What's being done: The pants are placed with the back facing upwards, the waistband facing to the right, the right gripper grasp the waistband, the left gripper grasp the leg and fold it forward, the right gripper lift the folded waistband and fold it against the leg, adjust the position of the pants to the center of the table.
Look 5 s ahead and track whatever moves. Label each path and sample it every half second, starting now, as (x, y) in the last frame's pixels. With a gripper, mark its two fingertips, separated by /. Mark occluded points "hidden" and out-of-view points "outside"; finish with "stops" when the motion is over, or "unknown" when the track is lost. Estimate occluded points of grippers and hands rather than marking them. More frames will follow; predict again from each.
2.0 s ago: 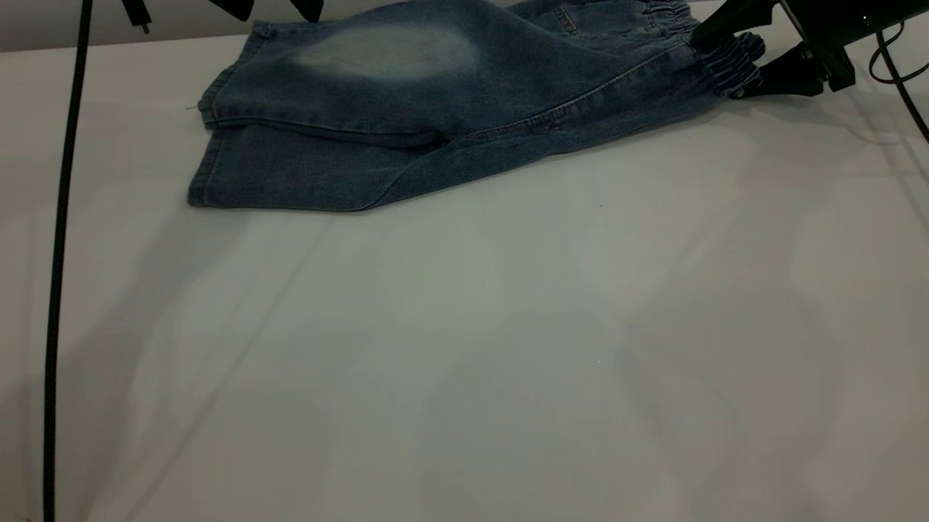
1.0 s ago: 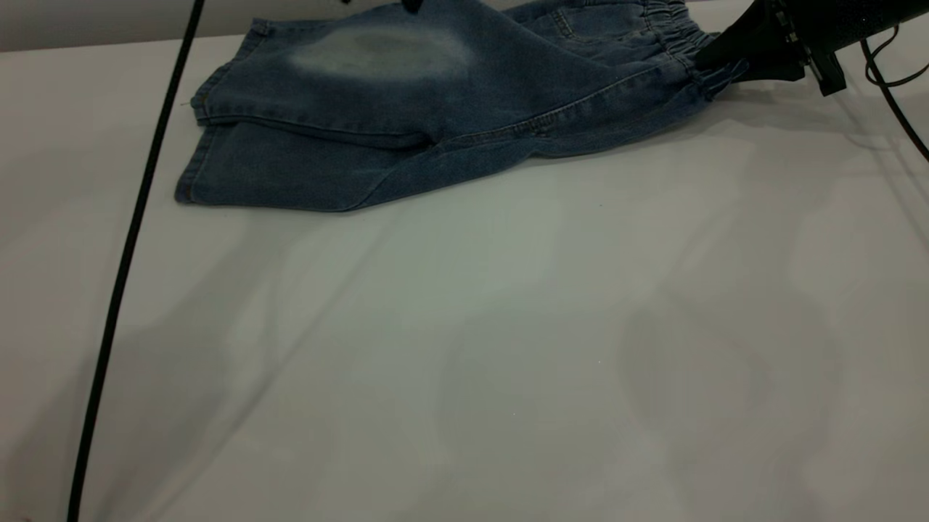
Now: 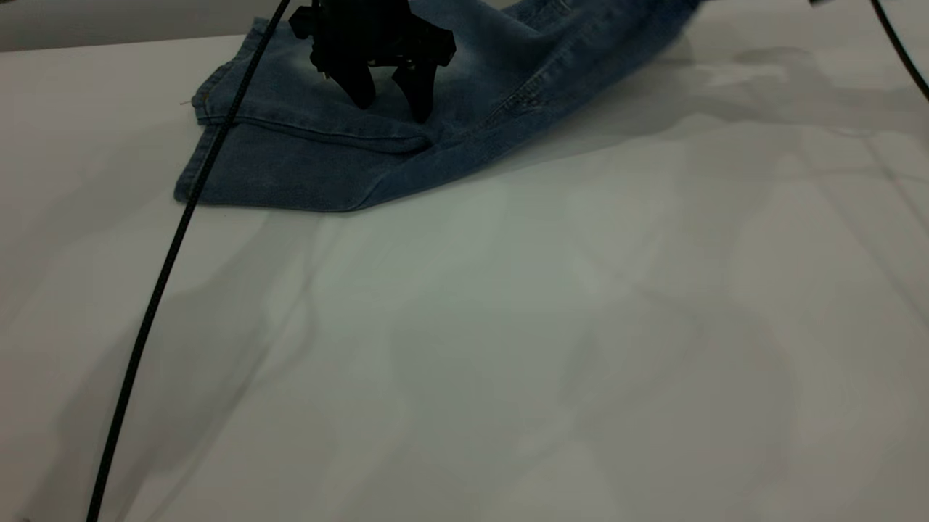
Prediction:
blue denim pants: (421, 90) (397, 90) (391, 90) (390, 90) (386, 89) (353, 91) (330, 96) (327, 102) (326, 117) (320, 122) (314, 124)
robot's left gripper: (387, 105)/(432, 114) (387, 92)/(433, 101) outside/(361, 12) (273, 45)/(320, 58) (279, 116)/(323, 130) (281, 115)/(324, 128) outside outside outside outside outside

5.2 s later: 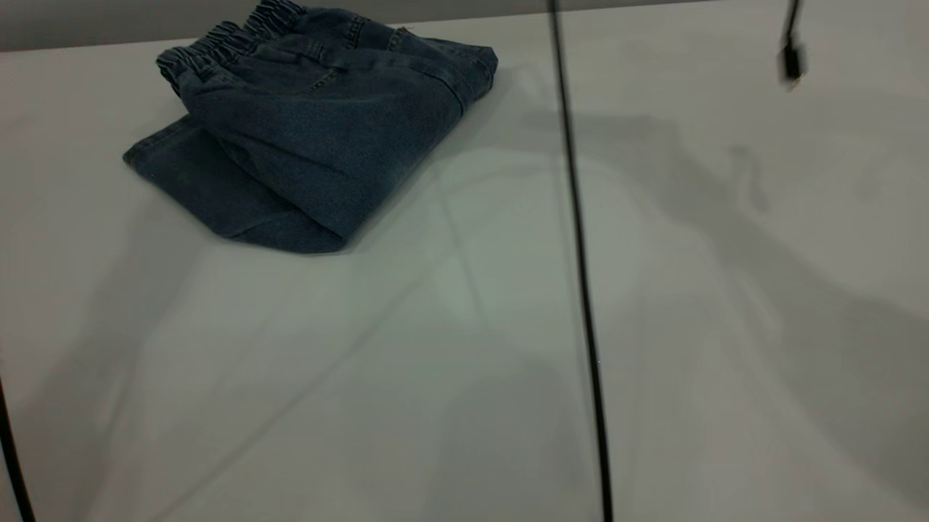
blue denim pants: (312, 125) (312, 125) (312, 125) (312, 125) (347, 140) (415, 177) (452, 197) stops
robot's left gripper: outside outside (272, 26)/(305, 46) (290, 132)/(306, 158) (347, 151)/(376, 167) (450, 197)/(501, 209) (522, 127)/(576, 145) outside outside outside outside

